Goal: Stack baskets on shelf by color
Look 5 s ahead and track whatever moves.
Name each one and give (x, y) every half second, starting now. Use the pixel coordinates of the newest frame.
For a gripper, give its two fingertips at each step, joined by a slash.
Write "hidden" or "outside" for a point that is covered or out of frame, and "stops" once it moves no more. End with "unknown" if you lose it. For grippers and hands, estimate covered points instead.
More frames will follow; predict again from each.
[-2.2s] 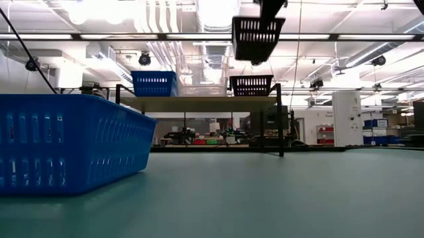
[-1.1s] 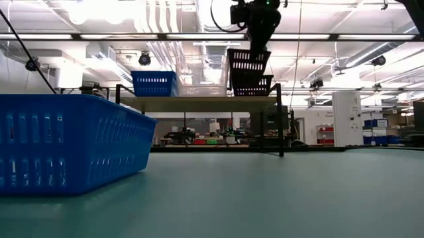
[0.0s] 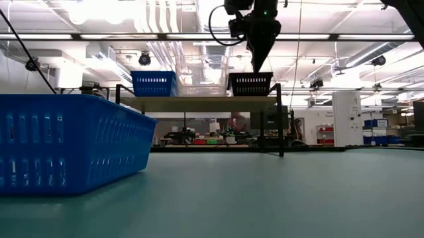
robot's left gripper: outside outside outside outside outside outside outside outside outside outside (30, 59)/outside
robot's right gripper: (255, 73)/(255, 74) (260, 55)/(259, 56) (251, 9)/(251, 9) outside outside outside outside outside outside stops

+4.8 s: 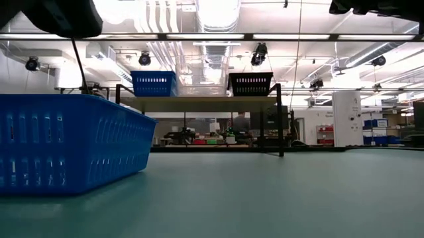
blue slotted basket: (70, 142) (70, 142) (72, 141) (102, 104) (147, 42) (171, 16) (163, 15) (150, 38) (153, 60) (154, 69) (155, 70)
robot's left gripper: outside (76, 82)/(37, 60) (74, 124)/(42, 120) (93, 60)/(92, 59) outside outside outside (153, 21)/(153, 21) (158, 45)/(158, 45) (162, 57)/(162, 57) (164, 57)/(164, 57)

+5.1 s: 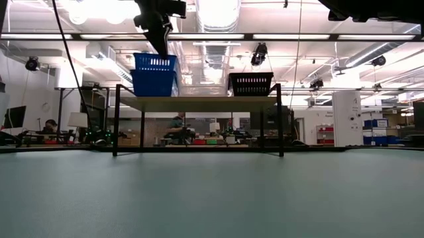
blue slotted basket: (155, 70) (154, 81) stops
clear plastic bin: (2, 111) (2, 111) (2, 111) (2, 111) (2, 111) (2, 111) (6, 109) (47, 87) (151, 21) hidden (203, 11)
robot's left gripper: (164, 57)/(164, 57) (166, 52)/(165, 52) (184, 27)/(183, 26) (162, 29)/(157, 20) (39, 66)/(36, 55) outside outside outside outside outside outside
robot's right gripper: outside outside outside (316, 1)/(316, 1) (312, 11)/(312, 11) (304, 31)/(304, 31) (304, 30)/(304, 30) (304, 30)/(304, 30) (304, 30)/(304, 30) (315, 18)/(315, 18) (323, 26)/(323, 26)

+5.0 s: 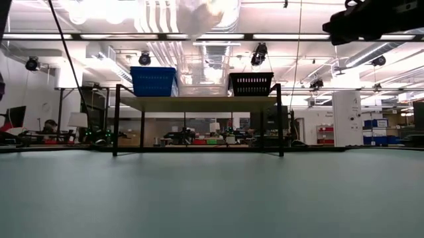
clear plastic bin: (202, 9) (208, 35) (204, 46) (201, 56) (201, 56) (201, 56) (201, 56) (203, 63) (203, 67) stops
robot's left gripper: outside (201, 10)/(201, 10) (198, 27)/(198, 27) (197, 29)/(197, 29) (197, 29)/(197, 29) (197, 29)/(197, 29) (197, 29)/(197, 29) (197, 30)/(196, 29) (211, 9)/(210, 7) outside outside
robot's right gripper: (323, 25)/(323, 25) (323, 27)/(323, 27) (323, 28)/(323, 28) (323, 28)/(323, 28) (324, 28)/(324, 28) (324, 28)/(324, 28) (324, 28)/(324, 29) (324, 29)/(324, 29) (324, 31)/(324, 32) (325, 35)/(325, 35) (325, 28)/(325, 28)

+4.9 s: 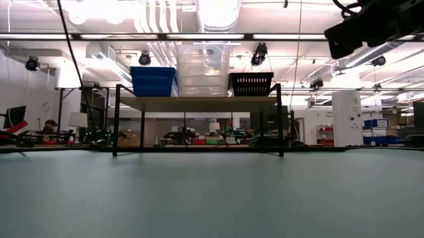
black slotted basket: hidden hidden hidden hidden hidden (365, 88) (286, 19) (269, 27) (255, 49) (252, 57) (252, 63)
robot's right gripper: (325, 32)/(325, 32) outside outside outside outside (422, 40)/(422, 40) outside (260, 21)/(260, 21) (248, 45)/(248, 45) (244, 56)/(244, 56) (243, 57)/(243, 57)

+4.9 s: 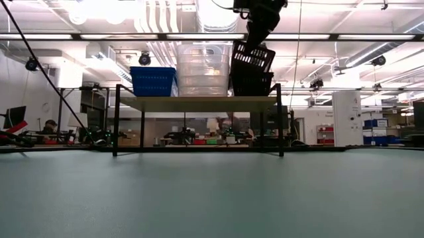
black slotted basket: (252, 61) (252, 69) (252, 69) (252, 69) (252, 72) (252, 73) (252, 73) (252, 75) (252, 80) stops
robot's left gripper: outside outside outside outside outside outside outside (117, 5)/(117, 5) (118, 2)/(117, 2) (92, 11)/(92, 11) (87, 5)/(87, 5)
robot's right gripper: (243, 57)/(243, 57) (244, 57)/(243, 57) (239, 63)/(239, 63) (238, 55)/(238, 55) (238, 55)/(238, 55) (239, 59)/(239, 59) (240, 49)/(240, 50) (235, 50)/(235, 50) (238, 57)/(238, 57) (254, 51)/(254, 51) (292, 56)/(292, 56)

